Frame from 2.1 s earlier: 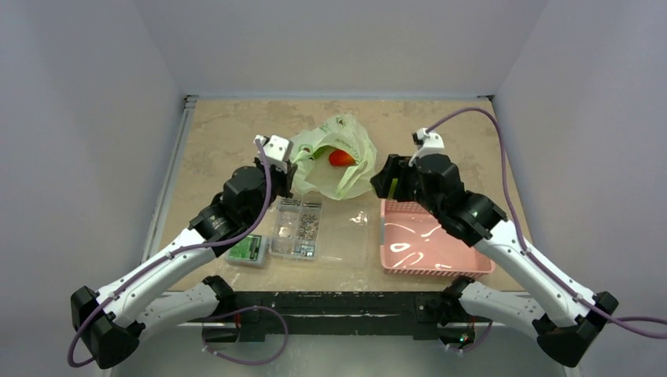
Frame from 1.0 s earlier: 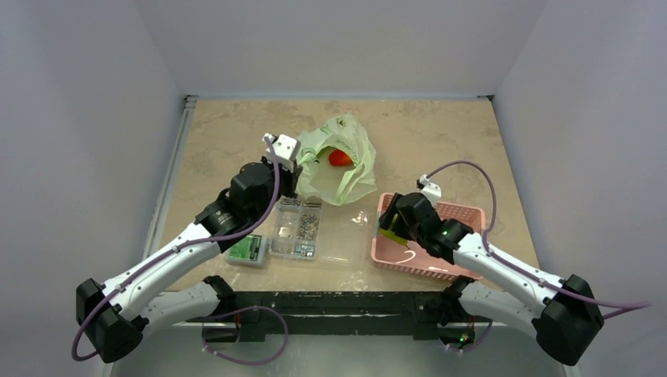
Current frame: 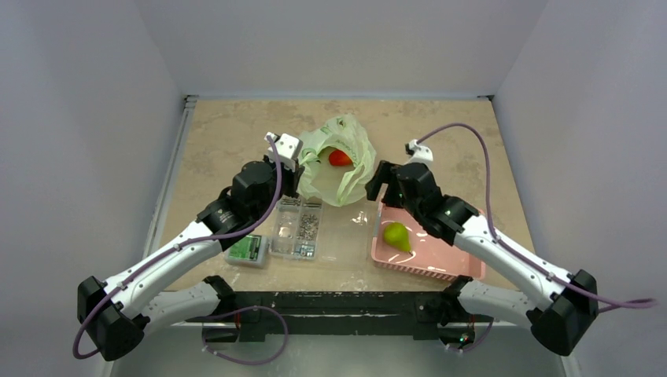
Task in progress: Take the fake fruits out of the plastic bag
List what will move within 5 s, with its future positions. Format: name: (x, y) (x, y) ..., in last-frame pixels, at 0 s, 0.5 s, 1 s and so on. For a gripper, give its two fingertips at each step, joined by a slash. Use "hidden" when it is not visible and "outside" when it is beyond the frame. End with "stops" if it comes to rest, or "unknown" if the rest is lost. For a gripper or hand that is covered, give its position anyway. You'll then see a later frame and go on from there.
light green plastic bag: (337, 161) (337, 161) (337, 161) (338, 153) (336, 147) (334, 145) (337, 149) stops
red-orange mango: (341, 158) (341, 158) hidden (340, 154) (337, 151) hidden (341, 154) (344, 160) (348, 153) (362, 187) (412, 217)
robot's right gripper: (366, 186)/(389, 190) (325, 166)/(327, 166) (327, 166)/(330, 166) (341, 153)/(353, 156) (328, 146)/(347, 158) (333, 146)/(339, 150) (338, 156)/(344, 160) (338, 167)/(345, 169) (341, 167)/(348, 168) (352, 195)/(359, 195) (408, 225)/(417, 228)

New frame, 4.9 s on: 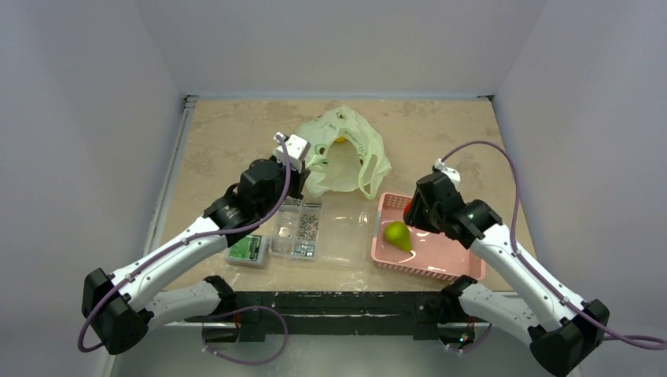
light green plastic bag: (341, 152) (341, 152) (341, 151) (340, 150) (339, 149) (337, 147) (335, 143) (332, 142) (330, 141) (333, 144) (336, 146)
red-orange mango: (411, 212) (417, 236) stops
robot's right gripper: (407, 218)/(416, 221) (412, 239)/(419, 244) (410, 237)/(421, 246) (401, 211)/(419, 220) (339, 168)/(351, 169) (322, 155)/(329, 156) (320, 130)/(328, 137) (315, 123)/(324, 141) (318, 114)/(323, 132) (329, 130)/(330, 133) (338, 129)/(341, 133)

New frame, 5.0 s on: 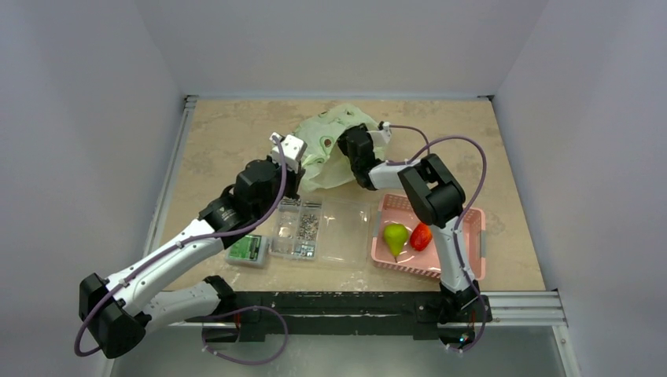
light green plastic bag: (336, 146) (329, 141) (322, 135) (320, 134) (324, 135) (323, 134) (321, 132) (324, 132) (331, 137) (335, 142) (336, 143)
robot's left gripper: (304, 170)/(304, 170) (317, 180)/(317, 180) stops
robot's right gripper: (338, 128)/(341, 133) (333, 121)/(338, 139) (327, 109)/(328, 130) (325, 112)/(324, 122) (331, 124)/(331, 129) (335, 116)/(337, 135) (332, 100)/(331, 119) (332, 103)/(331, 115) (341, 118)/(341, 129) (325, 146)/(329, 156) (334, 168)/(343, 175)

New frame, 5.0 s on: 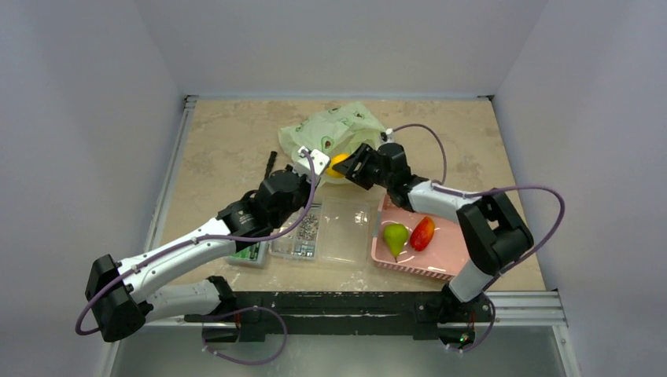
yellow lemon: (340, 166) (384, 179) hidden hidden hidden hidden (456, 246) (457, 244) (449, 245) stops
robot's right gripper: (335, 168)/(344, 175) (373, 177)/(386, 182) (420, 216)/(434, 225) (434, 232)/(448, 242) (433, 231)/(447, 241) (427, 225)/(446, 239) (408, 205)/(429, 218) (342, 167)/(356, 172) (318, 148)/(325, 153) (315, 133)/(321, 141) (309, 122)/(316, 136)

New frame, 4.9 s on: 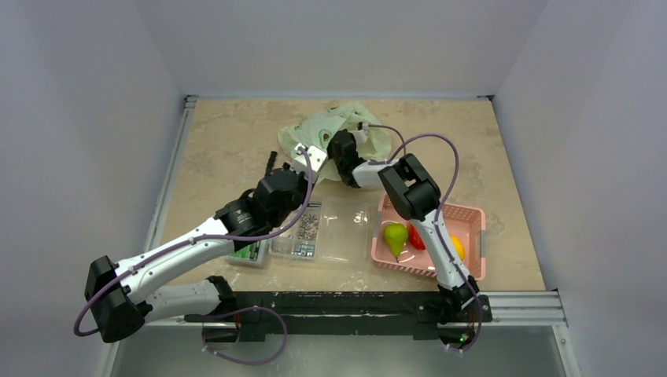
light green plastic bag: (335, 141) (332, 138) (331, 138) (335, 142) (337, 144) (337, 144) (337, 144) (337, 144) (337, 144) (339, 135) (339, 125)
green grape bunch: hidden hidden hidden hidden (341, 149) (361, 147) (390, 175) (410, 225) (410, 244) stops
robot's left gripper: (312, 175)/(312, 175) (312, 176)/(312, 176) (311, 174)/(311, 174) (306, 171)/(306, 171) (307, 171)/(307, 171) (307, 173)/(307, 173) (307, 174)/(307, 174) (308, 176)/(308, 176) (308, 176)/(308, 176) (312, 178)/(312, 178) (301, 156)/(326, 167)
robot's right gripper: (311, 125)/(318, 138) (306, 118)/(311, 128) (308, 125)/(308, 125) (321, 126)/(321, 126) (336, 147)/(336, 147) (347, 146)/(347, 146) (410, 166)/(410, 166) (421, 221)/(421, 221) (412, 247)/(414, 248) (394, 232)/(414, 239) (392, 213)/(420, 220)

